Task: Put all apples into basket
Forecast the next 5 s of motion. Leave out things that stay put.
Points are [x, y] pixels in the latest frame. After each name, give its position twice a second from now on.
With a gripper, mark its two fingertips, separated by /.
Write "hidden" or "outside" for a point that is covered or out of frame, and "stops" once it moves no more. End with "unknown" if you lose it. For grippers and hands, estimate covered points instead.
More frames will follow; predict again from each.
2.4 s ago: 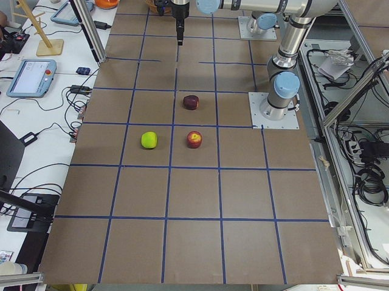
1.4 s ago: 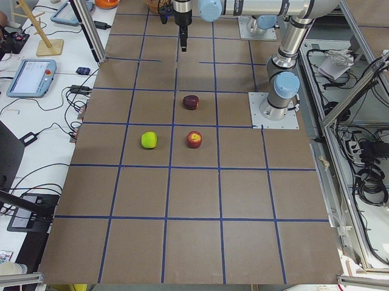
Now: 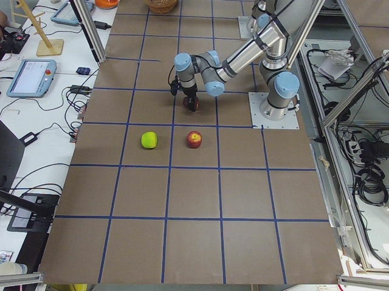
dark red apple: [191, 102] [187, 84] [183, 67] [180, 55] [180, 56] [181, 57] [181, 57] [181, 57] [179, 53] [177, 49] hidden
red and yellow apple: [194, 139] [194, 139] [194, 139] [194, 139] [194, 139] [194, 139] [194, 139] [194, 139] [194, 139] [193, 138] [186, 116]
robot's left gripper: [194, 111]/[195, 99] [191, 107]/[192, 97] [182, 77]/[181, 68] [184, 61]/[183, 53] [181, 62]/[180, 51] [177, 62]/[176, 50] [174, 87]/[175, 74] [181, 124]/[185, 110] [189, 141]/[192, 127] [193, 146]/[196, 132] [191, 142]/[194, 131]
robot's right gripper: outside outside outside outside outside outside [175, 32]/[176, 24] [177, 59]/[178, 50] [181, 65]/[182, 56] [176, 55]/[177, 48] [167, 23]/[168, 16]

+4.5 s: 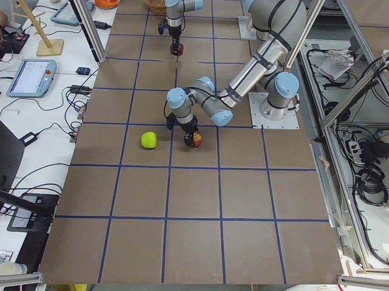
red and yellow apple: [194, 139] [186, 117] [178, 95] [178, 74] [181, 57] hidden hidden hidden hidden [177, 58] hidden
green apple: [149, 140] [149, 140] [149, 140] [149, 140] [149, 140] [149, 140] [149, 140] [149, 140] [149, 140] [149, 140] [152, 127]
robot's left gripper: [193, 146]/[196, 132] [191, 143]/[194, 131] [179, 109]/[180, 99] [176, 75]/[173, 66] [183, 63]/[180, 54] [179, 61]/[176, 50] [166, 63]/[161, 51] [153, 95]/[152, 81] [143, 135]/[147, 120] [147, 149]/[152, 135] [150, 148]/[155, 135]
robot's right gripper: [177, 56]/[178, 49] [167, 25]/[169, 19] outside outside outside outside [157, 2]/outside [163, 38]/[164, 29] [173, 60]/[174, 51] [179, 66]/[179, 57] [172, 57]/[173, 50]

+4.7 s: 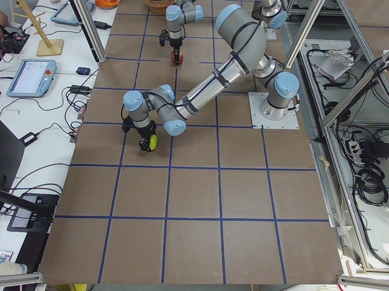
green apple: [149, 140] [155, 114] [161, 87] [170, 58] [173, 57] [177, 56] [177, 56] [177, 56] [177, 56] [176, 56] [169, 44]
robot's left gripper: [149, 151]/[155, 137] [153, 136]/[156, 124] [165, 95]/[165, 83] [173, 66]/[171, 57] [181, 61]/[179, 51] [185, 56]/[183, 46] [194, 47]/[192, 36] [197, 50]/[195, 39] [192, 48]/[191, 36] [186, 44]/[185, 32] [178, 45]/[177, 32]
robot's right gripper: [178, 65]/[178, 57] [165, 38]/[165, 31] [159, 1]/outside outside outside outside [161, 17]/[161, 10] [166, 43]/[168, 35] [171, 58]/[174, 50] [178, 63]/[179, 53] [175, 63]/[176, 54]

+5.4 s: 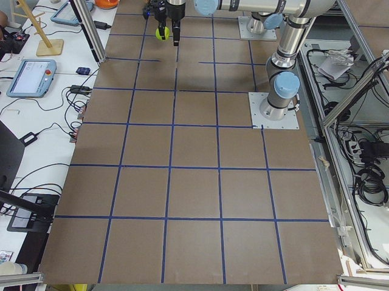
green apple: [162, 33] hidden hidden hidden [153, 1] stops
robot's right gripper: [164, 40]/[165, 31] outside outside outside outside outside outside [174, 4]/outside [173, 2]/outside stops

